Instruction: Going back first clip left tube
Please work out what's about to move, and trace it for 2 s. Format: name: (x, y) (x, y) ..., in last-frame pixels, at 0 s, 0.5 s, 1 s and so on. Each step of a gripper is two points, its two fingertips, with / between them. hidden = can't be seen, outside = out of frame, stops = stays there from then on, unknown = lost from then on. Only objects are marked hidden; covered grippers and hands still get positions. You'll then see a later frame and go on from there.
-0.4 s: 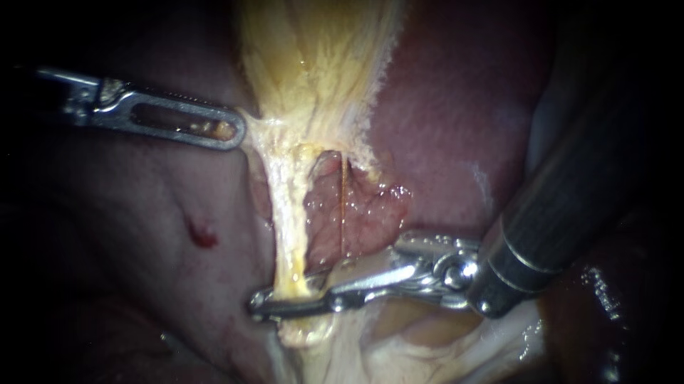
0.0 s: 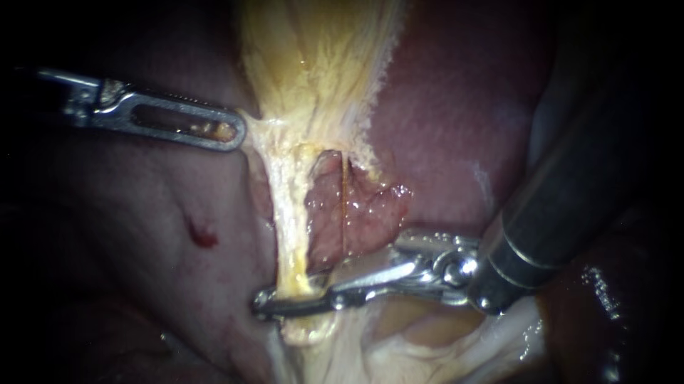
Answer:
white surgical clip: (294, 301) (301, 270) (302, 270) (305, 271) (310, 274)
pale yellow duct tube: (293, 222) (300, 214) (301, 214) (304, 215) (316, 218)
left gripper: (245, 128)/(243, 133) (246, 129)/(244, 134) (244, 131)/(242, 137) (248, 134)/(246, 140) (282, 155)/(280, 161)
right gripper: (255, 298)/(255, 313) (269, 242)/(267, 294) (321, 225)/(324, 284) (379, 189)/(384, 256) (402, 178)/(408, 246)

